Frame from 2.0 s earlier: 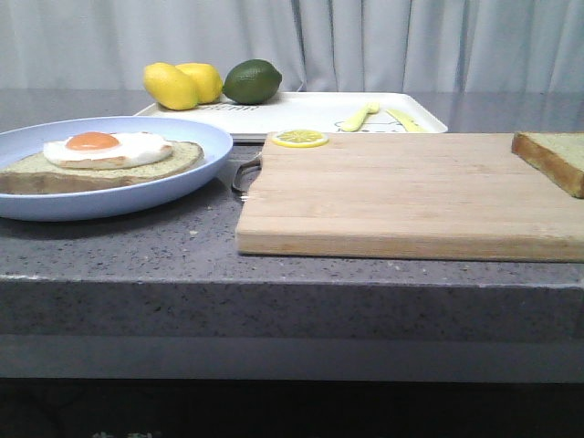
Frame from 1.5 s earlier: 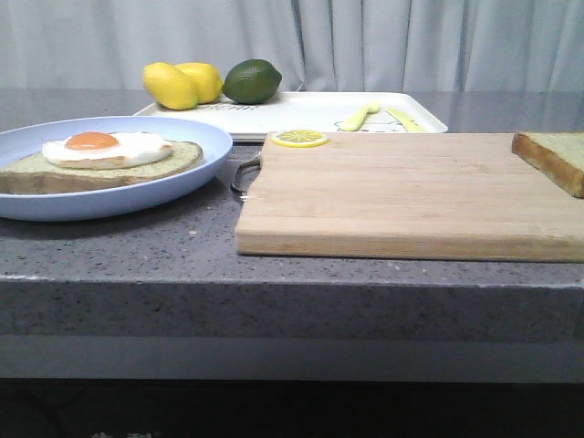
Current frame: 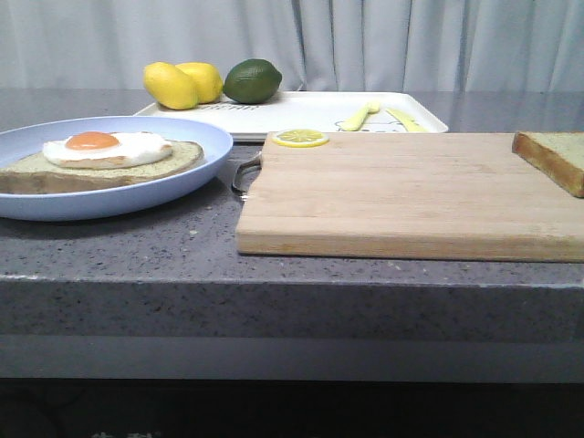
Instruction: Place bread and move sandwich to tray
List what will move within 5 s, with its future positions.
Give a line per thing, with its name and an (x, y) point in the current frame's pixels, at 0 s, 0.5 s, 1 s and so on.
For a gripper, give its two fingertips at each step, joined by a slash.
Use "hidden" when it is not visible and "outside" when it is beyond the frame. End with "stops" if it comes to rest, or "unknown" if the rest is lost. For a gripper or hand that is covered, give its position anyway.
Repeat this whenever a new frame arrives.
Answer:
plain bread slice: (560, 160) (560, 160) (560, 160) (560, 160) (560, 160) (557, 156) (513, 132) (305, 61) (128, 15) (83, 64) (78, 109)
right gripper: outside outside outside outside outside outside outside outside outside (138, 18)/(165, 25) (118, 54)/(146, 72)

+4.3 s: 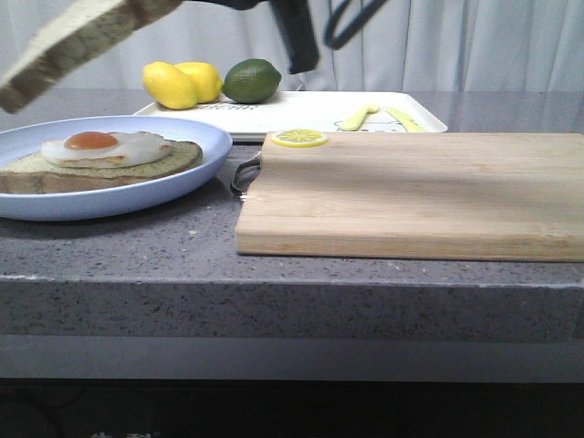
plain bread slice: (87, 41) (78, 97) (82, 113) (90, 119) (97, 125) stops
right gripper: (149, 0)/(175, 0) (123, 45)/(151, 60) outside outside outside outside outside outside outside outside outside

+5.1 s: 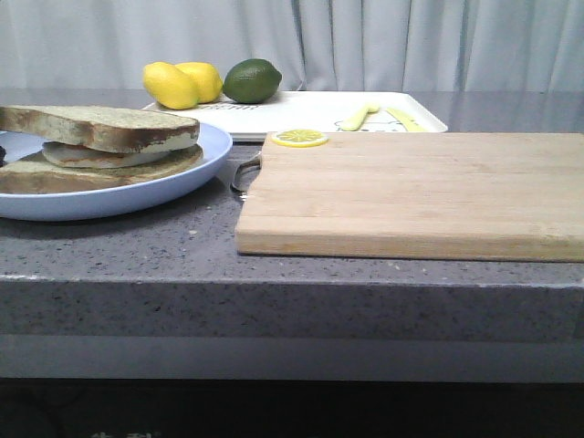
plain bread slice: (100, 128) (113, 89) (126, 50) (201, 12) (218, 33) (215, 75) (220, 77) stops
light blue plate: (100, 169) (114, 132) (127, 96) (195, 46) (220, 67) (215, 106) (217, 107) stops
bread slice with fried egg: (100, 165) (117, 128) (134, 91) (203, 43) (228, 61) (222, 98) (225, 99) stops
left gripper: (5, 156)/(0, 183) (22, 122)/(13, 143) (39, 87)/(26, 103) (113, 42)/(98, 55) (145, 72)/(132, 83) (141, 103)/(127, 113) outside outside outside outside outside

